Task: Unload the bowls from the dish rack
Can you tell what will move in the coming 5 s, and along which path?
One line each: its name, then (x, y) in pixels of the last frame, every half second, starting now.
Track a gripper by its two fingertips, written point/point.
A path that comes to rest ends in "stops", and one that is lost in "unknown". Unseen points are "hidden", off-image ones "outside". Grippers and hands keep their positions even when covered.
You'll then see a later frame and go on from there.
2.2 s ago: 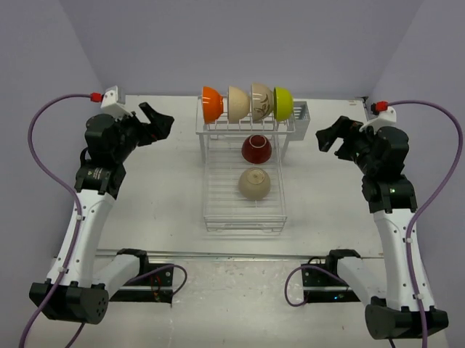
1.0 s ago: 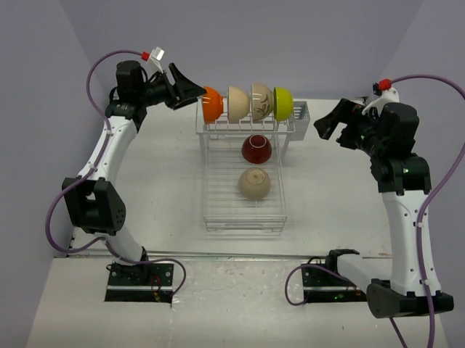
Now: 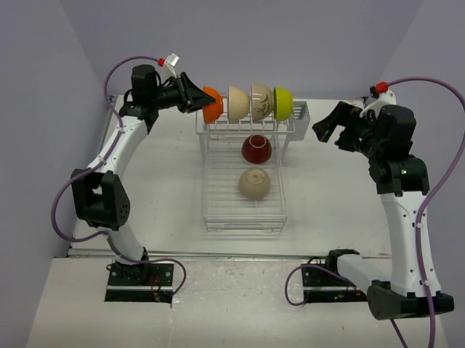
orange bowl: (211, 104) (212, 101) (214, 94) (175, 75) (130, 116) (113, 164) (108, 172) (108, 175) (108, 175) (108, 175) hidden
robot's left gripper: (213, 103)/(215, 100) (216, 99)/(216, 99) (217, 88)/(217, 87) (197, 75)/(197, 75) (129, 88)/(129, 88) (123, 155)/(124, 155) (121, 169)/(122, 169) (117, 172)/(122, 169) (117, 131)/(131, 121) (214, 79)/(221, 74) (230, 91)/(235, 86)
robot's right gripper: (315, 125)/(341, 132) (314, 127)/(339, 133) (312, 129)/(337, 134) (309, 130)/(335, 135) (304, 132)/(330, 137) (301, 135)/(326, 139) (301, 135)/(326, 139) (301, 135)/(327, 139) (301, 135)/(327, 139) (302, 135)/(328, 139) (304, 134)/(331, 138)

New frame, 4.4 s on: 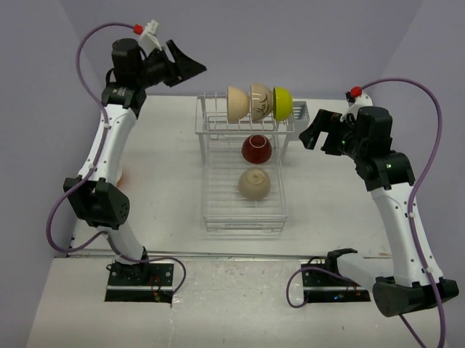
plain cream bowl: (238, 104) (238, 104) (238, 104) (238, 104) (237, 104) (232, 98) (200, 87) (124, 101) (113, 136) (102, 170) (105, 175)
robot's left gripper: (194, 72)/(203, 67) (223, 89)/(229, 83) (235, 99)/(241, 94) (240, 105)/(243, 103) (241, 102)/(241, 102) (237, 94)/(237, 94) (201, 70)/(201, 70) (135, 116)/(135, 116) (112, 169)/(113, 169) (111, 170)/(111, 170) (115, 170)/(116, 169)

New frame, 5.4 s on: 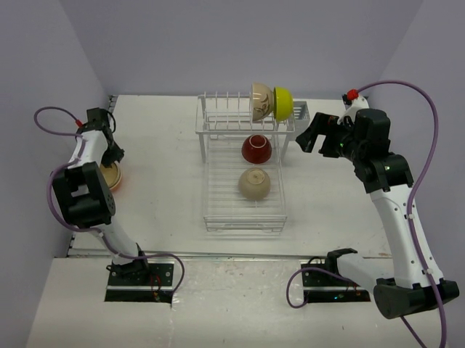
floral patterned bowl: (262, 102) (262, 102) (262, 102) (262, 102) (262, 102) (262, 102) (263, 101) (262, 101) (255, 94) (238, 83) (132, 100)
robot's left gripper: (111, 166)/(117, 162) (157, 90)/(168, 83) (236, 83)/(244, 78) (258, 93)/(265, 89) (260, 94)/(264, 92) (263, 94)/(264, 93) (266, 97)/(267, 96) (262, 96)/(262, 96) (254, 88)/(254, 88) (239, 73)/(239, 73) (131, 74)/(131, 73)
robot's right gripper: (298, 138)/(323, 141) (300, 136)/(325, 140) (304, 135)/(331, 139) (307, 134)/(333, 139) (309, 135)/(336, 139) (309, 135)/(337, 140) (310, 137)/(337, 141) (309, 138)/(337, 141) (309, 139)/(336, 142) (309, 139)/(336, 143) (305, 140)/(332, 143)

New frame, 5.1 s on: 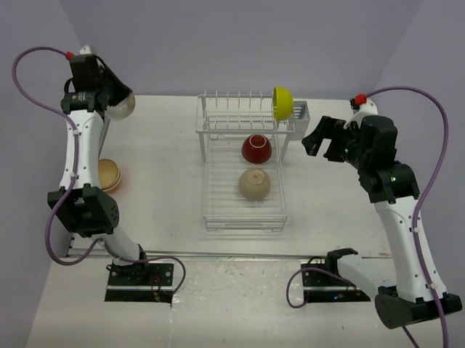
floral patterned bowl: (117, 102) (98, 154) (94, 169) (98, 171) stops
robot's left gripper: (129, 90)/(130, 89) (110, 148)/(110, 147) (106, 162)/(107, 162) (112, 164)/(112, 163) (105, 159)/(116, 152) (179, 65)/(185, 60) (262, 89)/(265, 85) (277, 91)/(281, 87) (277, 95)/(282, 91) (280, 99)/(285, 96) (282, 102)/(285, 100)
robot's right gripper: (304, 140)/(331, 143) (300, 141)/(326, 144) (299, 141)/(324, 144) (299, 141)/(325, 144) (299, 140)/(325, 143) (306, 133)/(333, 139) (327, 138)/(354, 150) (329, 141)/(356, 154) stops

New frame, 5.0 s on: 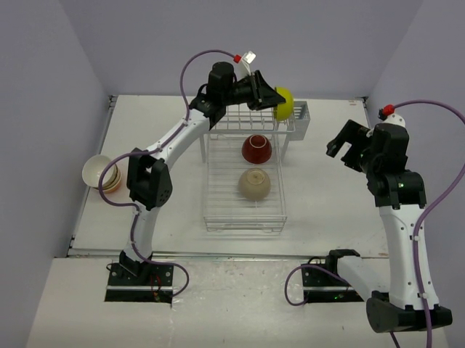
lime green bowl: (283, 104) (283, 104) (283, 104) (282, 104) (280, 97) (241, 70) (186, 86) (118, 140) (97, 163) (98, 169) hidden
robot's left gripper: (282, 103)/(285, 100) (283, 101)/(285, 100) (286, 100)/(286, 100) (281, 101)/(281, 101) (278, 93)/(278, 93) (277, 70)/(277, 70) (147, 72)/(147, 72) (114, 139)/(114, 139) (108, 156)/(108, 156) (111, 160)/(111, 160) (108, 160)/(114, 156)
robot's right gripper: (330, 144)/(357, 156) (329, 144)/(356, 156) (329, 144)/(355, 156) (328, 146)/(354, 158) (327, 146)/(353, 158) (326, 145)/(352, 157) (318, 146)/(344, 156) (310, 148)/(335, 156) stops

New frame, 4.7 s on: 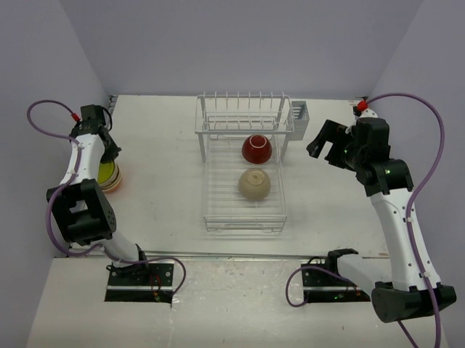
tan bowl: (254, 184) (254, 184) (254, 184) (254, 184) (254, 183) (253, 181) (253, 181) (251, 182) (246, 184) (223, 187) (223, 189)
robot's left gripper: (110, 160)/(112, 159) (105, 152)/(114, 147) (155, 126)/(155, 126) (176, 161)/(176, 161) (192, 180)/(192, 180) (196, 177)/(196, 177) (196, 177)/(196, 177) (197, 177)/(197, 177) (198, 181)/(198, 181) (201, 181)/(201, 181) (202, 175)/(202, 175)
robot's right gripper: (309, 147)/(335, 155) (309, 147)/(334, 155) (295, 165)/(295, 165) (265, 178)/(265, 178) (255, 176)/(255, 176) (254, 177)/(254, 177) (260, 174)/(260, 174) (256, 171)/(256, 171) (239, 174)/(239, 174) (216, 177)/(216, 177) (236, 169)/(252, 166)

